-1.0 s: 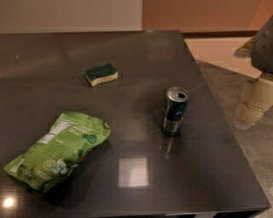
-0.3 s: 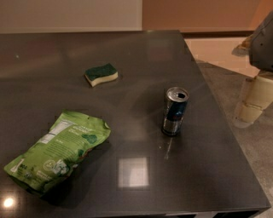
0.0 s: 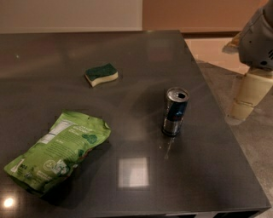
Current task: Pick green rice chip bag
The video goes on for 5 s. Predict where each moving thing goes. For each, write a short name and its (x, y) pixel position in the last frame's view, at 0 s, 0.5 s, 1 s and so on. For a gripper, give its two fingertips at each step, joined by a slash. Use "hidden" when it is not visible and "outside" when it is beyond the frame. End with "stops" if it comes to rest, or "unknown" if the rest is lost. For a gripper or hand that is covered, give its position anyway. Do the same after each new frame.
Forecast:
robot gripper: (232, 122)/(224, 51) (218, 118)/(207, 48) (193, 110)/(177, 45) (165, 110)/(141, 51) (145, 114)/(116, 60) (136, 124)/(99, 73) (125, 133)/(83, 86) (115, 141)/(67, 98) (104, 149)/(52, 110) (97, 152)/(44, 115) (92, 155)/(43, 123)

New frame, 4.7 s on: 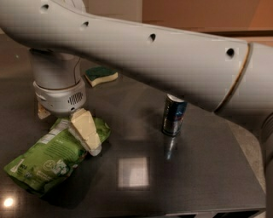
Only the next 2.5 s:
green rice chip bag: (57, 152) (57, 152) (56, 152) (55, 153) (50, 148) (32, 131)
robot gripper: (96, 153)/(43, 117) (90, 156)/(43, 126) (84, 156)/(47, 132) (79, 155)/(53, 137) (73, 149)/(51, 133) (58, 133)/(33, 117)

